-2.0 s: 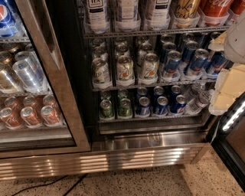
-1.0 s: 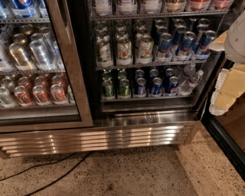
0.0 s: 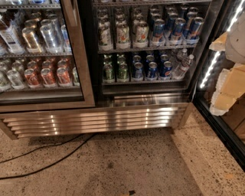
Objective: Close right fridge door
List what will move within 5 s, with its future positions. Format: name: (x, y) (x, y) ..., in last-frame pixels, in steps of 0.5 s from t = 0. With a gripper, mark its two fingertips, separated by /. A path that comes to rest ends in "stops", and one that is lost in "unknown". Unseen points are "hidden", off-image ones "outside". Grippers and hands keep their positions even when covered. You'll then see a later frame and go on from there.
glass fridge door with steel frame: (225, 88) (222, 78) (204, 66) (174, 53) (120, 50) (84, 50) (94, 54) (82, 61) (79, 68) (80, 73) (80, 73)
robot gripper with yellow fingers: (210, 47)/(215, 113) (209, 47)/(214, 113) (209, 47)/(214, 113) (209, 47)/(214, 113) (209, 47)/(214, 113) (209, 47)/(214, 113) (210, 47)/(215, 113) (209, 47)/(214, 113) (210, 47)/(215, 113) (209, 47)/(214, 113) (207, 57)/(210, 103)

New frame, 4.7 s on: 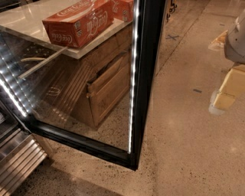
glass fridge door with steel frame: (80, 73) (80, 73) (80, 73) (80, 73) (80, 73) (81, 75) (82, 77) (99, 81) (147, 87) (178, 90) (177, 86)
robot gripper with yellow fingers: (209, 47)/(214, 113) (206, 62)/(207, 99) (205, 72)/(206, 88) (204, 78)/(206, 81) (203, 78)/(204, 82) (186, 81)/(188, 84) (169, 83)/(172, 87) (157, 85)/(160, 89) (156, 86)/(159, 89) stops

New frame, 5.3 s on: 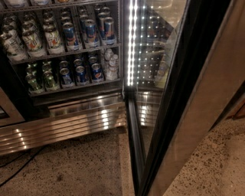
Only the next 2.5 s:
glass fridge door with steel frame: (176, 83) (146, 78) (128, 76) (125, 73) (135, 71) (140, 71)
robot gripper with yellow fingers: (155, 83)/(159, 87) (159, 86)/(163, 90) (159, 87)/(163, 90) (157, 87)/(161, 91) stops

